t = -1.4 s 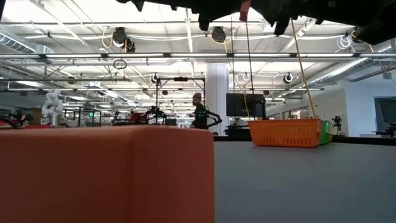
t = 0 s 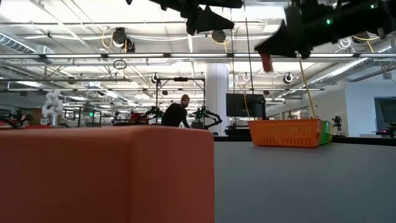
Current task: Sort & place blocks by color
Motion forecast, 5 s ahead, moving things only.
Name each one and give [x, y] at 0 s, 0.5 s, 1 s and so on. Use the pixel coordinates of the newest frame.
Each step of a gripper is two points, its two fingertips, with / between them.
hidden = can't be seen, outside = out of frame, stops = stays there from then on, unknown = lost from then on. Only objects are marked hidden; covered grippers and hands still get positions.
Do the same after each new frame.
red-orange cube block: [106, 176] [106, 176] [106, 176] [106, 176] [106, 176] [106, 176] [106, 176] [106, 176] [138, 138] [191, 76] [244, 13]
robot's left gripper: [234, 25]/[241, 6] [235, 22]/[242, 1] [236, 19]/outside [220, 39]/[220, 15] [169, 23]/outside [168, 10]/outside [95, 117]/outside [116, 114]/outside [148, 174]/[75, 199] [232, 83]/[234, 77] outside
robot's right gripper: [256, 46]/[259, 49] [271, 87]/[276, 88] [267, 89]/[279, 93] [256, 71]/[266, 83] [260, 10]/[257, 41] outside/[259, 12] outside/[253, 28] outside/[253, 23] outside/[253, 24] outside/[254, 13] outside

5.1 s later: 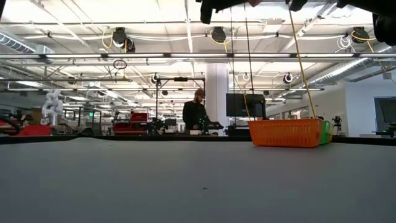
red-orange cube block: [254, 1] hidden hidden hidden hidden hidden [280, 94] hidden hidden hidden hidden
robot's left gripper: outside outside outside outside [222, 31]/[236, 17] [192, 52]/[204, 47] [194, 49]/[206, 43] [194, 49]/[206, 43] [202, 33]/[214, 24] [171, 14]/[172, 10] [122, 21]/[122, 21]
robot's right gripper: outside outside outside outside [254, 24]/[258, 28] [270, 67]/[277, 68] [267, 82]/[277, 85] [266, 82]/[279, 85] [248, 46]/[252, 57] outside outside

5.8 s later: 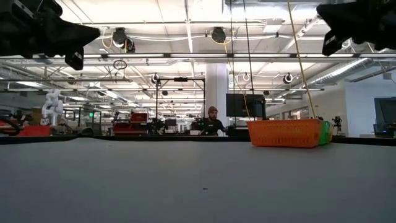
robot's left gripper: [99, 31]/[99, 31] [93, 33]/[93, 33] [92, 48]/[92, 48] [92, 54]/[92, 54] stops
robot's right gripper: [317, 14]/[317, 14] [319, 24]/[319, 24] [318, 30]/[318, 30] [318, 57]/[318, 57] [319, 61]/[319, 61] [319, 56]/[319, 56] stops

